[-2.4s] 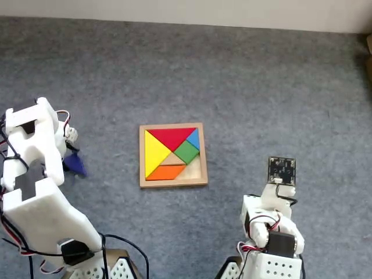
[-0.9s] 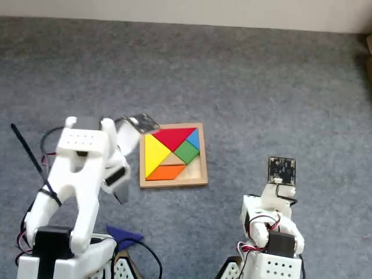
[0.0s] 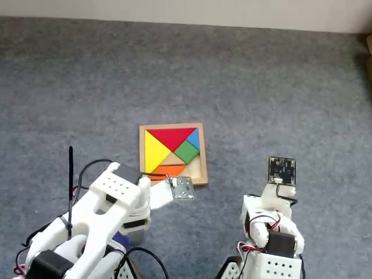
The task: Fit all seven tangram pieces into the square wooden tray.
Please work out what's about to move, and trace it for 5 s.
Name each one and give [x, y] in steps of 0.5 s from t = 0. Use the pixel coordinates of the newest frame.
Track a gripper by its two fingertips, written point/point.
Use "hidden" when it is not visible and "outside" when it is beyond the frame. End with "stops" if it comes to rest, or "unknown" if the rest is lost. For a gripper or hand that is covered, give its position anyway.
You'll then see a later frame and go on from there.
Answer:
purple triangle tangram piece: [120, 238] [118, 225] [116, 225] [111, 223] [116, 212] [120, 203] [120, 203] hidden hidden [124, 195] [124, 195]
left gripper: [131, 244]/[138, 239] [116, 214]/[126, 209] [115, 212]/[126, 210] [116, 227]/[126, 232] [115, 211]/[128, 212] [115, 198]/[131, 199] [116, 201]/[136, 212] [115, 208]/[131, 221] [115, 205]/[131, 215] [115, 199]/[134, 202] [115, 195]/[129, 203]

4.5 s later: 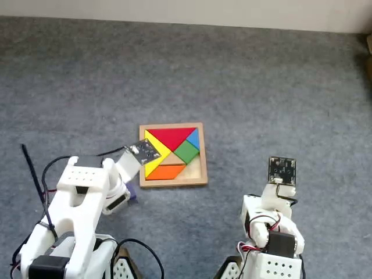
purple triangle tangram piece: [124, 195] [124, 195] [123, 195] [123, 195] [123, 195] [124, 192] [124, 189] [159, 172] [185, 167] [191, 168] [192, 169]
left gripper: [115, 199]/[134, 202] [115, 195]/[129, 203] [115, 195]/[139, 206] [116, 195]/[141, 206] [118, 195]/[143, 205] [119, 192]/[141, 201] [120, 187]/[139, 196] [155, 170]/[172, 182] [181, 164]/[197, 177] [187, 163]/[198, 174] [186, 161]/[194, 169]

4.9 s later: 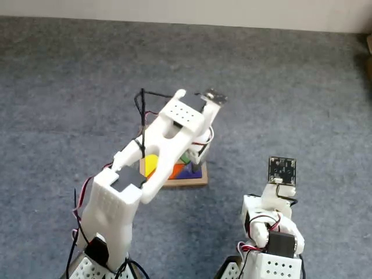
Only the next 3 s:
left gripper: [187, 162]/[195, 171] [184, 157]/[191, 163] [167, 149]/[174, 154] [131, 156]/[138, 158] [108, 162]/[116, 163] [109, 172]/[117, 174] [110, 177]/[118, 179]

